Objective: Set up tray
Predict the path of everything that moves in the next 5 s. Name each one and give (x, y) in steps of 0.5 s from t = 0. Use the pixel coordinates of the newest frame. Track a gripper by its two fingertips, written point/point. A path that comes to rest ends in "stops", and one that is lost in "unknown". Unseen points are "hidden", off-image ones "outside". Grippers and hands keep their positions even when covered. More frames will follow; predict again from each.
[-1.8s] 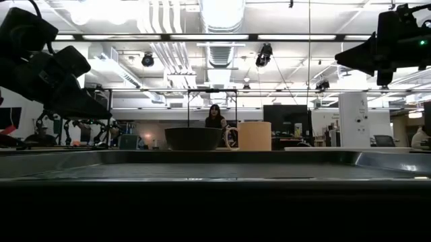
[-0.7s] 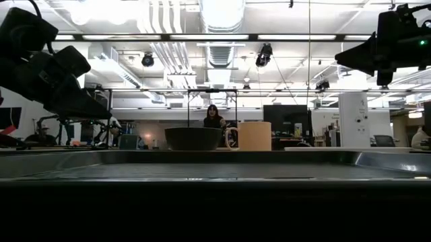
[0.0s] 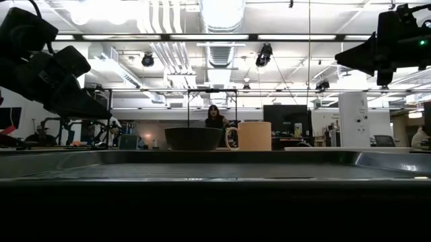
peach mug: (252, 136) (252, 136) (252, 136) (252, 136) (252, 136) (252, 136) (252, 136) (252, 136) (251, 136) (250, 136) (248, 109)
robot's left gripper: (105, 120)/(102, 118) (105, 120)/(102, 118) (108, 114)/(105, 111) (125, 72)/(126, 69) (137, 71)/(138, 68) (146, 60)/(149, 58) (149, 51)/(151, 49) stops
robot's right gripper: (335, 58)/(336, 61) (335, 58)/(336, 61) (335, 58)/(335, 61) (332, 25)/(334, 28) (283, 38)/(290, 40) (264, 94)/(274, 94) (264, 110)/(275, 110) (257, 120)/(268, 121) (255, 125)/(266, 126) (257, 129)/(261, 129) (263, 105)/(264, 105)

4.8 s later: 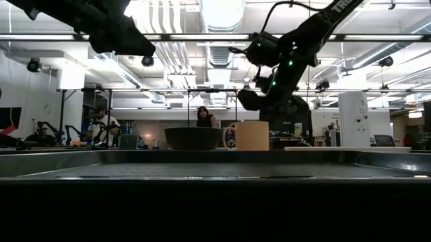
peach mug: (250, 136) (244, 68) (234, 62) (228, 62) (223, 60) (217, 63) (211, 67) (208, 67) (205, 68) (190, 70) (159, 84)
robot's left gripper: (148, 53)/(151, 50) (161, 58)/(162, 56) (185, 37)/(185, 34) (189, 51)/(191, 49) (196, 43)/(200, 39) (190, 47)/(196, 44) (185, 49)/(193, 48) (188, 49)/(190, 48) (189, 46)/(190, 46) (169, 48)/(170, 48) (131, 78)/(131, 77)
robot's right gripper: (260, 126)/(261, 126) (255, 63)/(256, 63) (243, 62)/(243, 62) (235, 59)/(235, 59) (234, 57)/(234, 57) (227, 67)/(227, 67) (225, 64)/(225, 64) (223, 60)/(223, 60) (222, 52)/(225, 56) (243, 25)/(248, 31) (250, 50)/(256, 55)

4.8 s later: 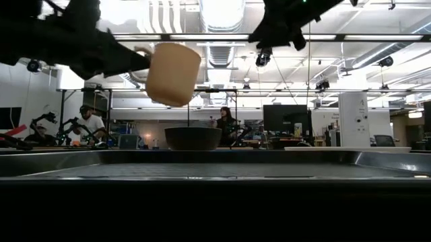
peach mug: (172, 74) (140, 100) (134, 121) (134, 131) (139, 133) stops
robot's left gripper: (144, 63)/(144, 63) (114, 88)/(114, 88) (105, 111)/(105, 111) (110, 122)/(110, 121) (106, 116)/(107, 115) (103, 75)/(105, 72) (102, 38)/(103, 35) stops
robot's right gripper: (249, 42)/(255, 48) (250, 56)/(256, 61) (250, 56)/(256, 61) (250, 56)/(256, 61) (249, 55)/(254, 61) (261, 71)/(268, 75) (322, 97)/(335, 97) (359, 123)/(374, 120) (371, 139)/(387, 136) (383, 149)/(399, 146) (366, 157)/(382, 156)

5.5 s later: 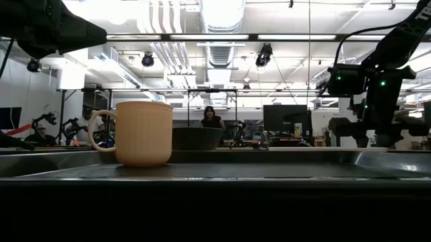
white plate: (329, 151) (318, 144) (307, 137) (302, 109) (298, 92) (293, 75) (246, 126) (227, 153) (227, 159) stops
robot's left gripper: (102, 38)/(104, 34) (102, 38)/(104, 34) (102, 38)/(104, 35) (101, 41)/(103, 38) (103, 39)/(103, 35) (104, 32)/(104, 27) (104, 32)/(104, 27) (104, 29)/(104, 24) stops
robot's right gripper: (362, 158)/(373, 158) (360, 154)/(361, 154) (337, 136)/(337, 136) (344, 93)/(345, 93) (336, 66)/(336, 66) (314, 101)/(315, 102) (283, 122)/(283, 122) (264, 137)/(265, 137) (264, 149)/(264, 150) (263, 146)/(266, 147) (234, 85)/(241, 86)

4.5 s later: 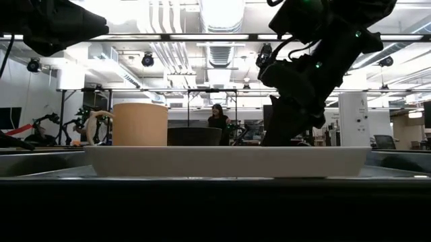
dark gray bowl: (193, 139) (193, 139) (193, 139) (193, 139) (193, 139) (204, 112) (221, 66) (221, 35) (216, 69) (218, 111) (224, 120)
robot's right gripper: (263, 146)/(266, 147) (234, 85)/(241, 86) (215, 104)/(229, 107) (204, 126)/(219, 127) (208, 135)/(223, 137) (218, 138)/(219, 138) (232, 81)/(232, 82) (249, 24)/(249, 24) (220, 95)/(220, 95) (229, 117)/(229, 117) (229, 118)/(230, 119)

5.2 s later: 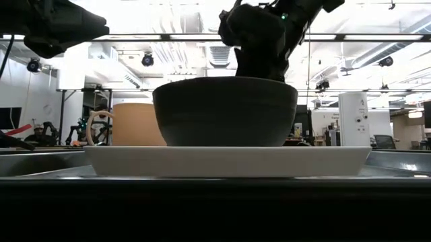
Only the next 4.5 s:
white plate: (228, 161) (228, 161) (228, 161) (222, 162) (201, 163) stops
dark gray bowl: (225, 120) (225, 120) (225, 120) (221, 119) (205, 118) stops
robot's right gripper: (229, 106)/(231, 107) (304, 104)/(307, 105) (320, 141)/(323, 141) (305, 154)/(308, 153) (316, 129)/(319, 127) (346, 94)/(344, 96) (398, 110)/(383, 110) outside/(426, 141) outside outside

